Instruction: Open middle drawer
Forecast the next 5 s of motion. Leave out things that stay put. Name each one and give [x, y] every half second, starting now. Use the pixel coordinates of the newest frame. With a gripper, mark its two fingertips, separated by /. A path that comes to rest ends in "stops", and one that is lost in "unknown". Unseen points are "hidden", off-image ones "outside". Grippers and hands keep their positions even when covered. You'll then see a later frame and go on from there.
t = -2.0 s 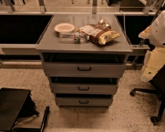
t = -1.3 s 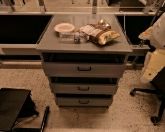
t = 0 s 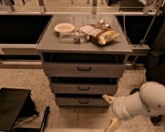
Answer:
robot gripper: [103, 96]/[106, 131] [89, 102]/[89, 131] [89, 102]/[89, 131] [97, 96]/[94, 125] [100, 92]/[96, 119] [100, 89]/[95, 115] [101, 86]/[95, 111] [102, 85]/[95, 108] [104, 83]/[97, 105] [109, 81]/[101, 101] [109, 80]/[101, 99]

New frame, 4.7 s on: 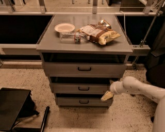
robot gripper: [110, 80]/[102, 100] [109, 80]/[101, 99] [108, 80]/[100, 99] [107, 79]/[99, 98] [107, 80]/[99, 96] [105, 82]/[100, 92] [104, 84]/[100, 91] [104, 84]/[101, 91] [103, 85]/[101, 92] [103, 86]/[101, 92] [103, 87]/[101, 93]

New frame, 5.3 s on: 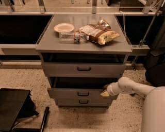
gray drawer with black handle: [83, 90] [83, 91] [83, 92] [83, 92] [83, 94] [83, 94] [83, 95] [83, 95] [83, 95] [83, 96] [83, 97]
robot gripper: [103, 87]/[101, 94] [103, 89]/[101, 96] [103, 89]/[101, 97] [103, 91]/[101, 98] [103, 94]/[101, 100] [103, 95]/[101, 100] [103, 95]/[101, 101] [103, 96]/[101, 101] [104, 96]/[102, 101] [104, 98]/[102, 103] [104, 100]/[103, 105]

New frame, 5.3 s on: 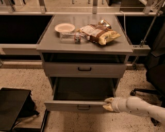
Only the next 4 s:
gray drawer with black handle: [84, 97] [83, 98] [83, 99] [83, 100] stops
robot gripper: [104, 101]/[103, 106] [105, 102]/[103, 108] [105, 104]/[103, 110] [106, 105]/[103, 111] [106, 107]/[104, 112] [106, 108]/[104, 114] [106, 109]/[104, 114] [109, 106]/[104, 117] [114, 100]/[104, 125]

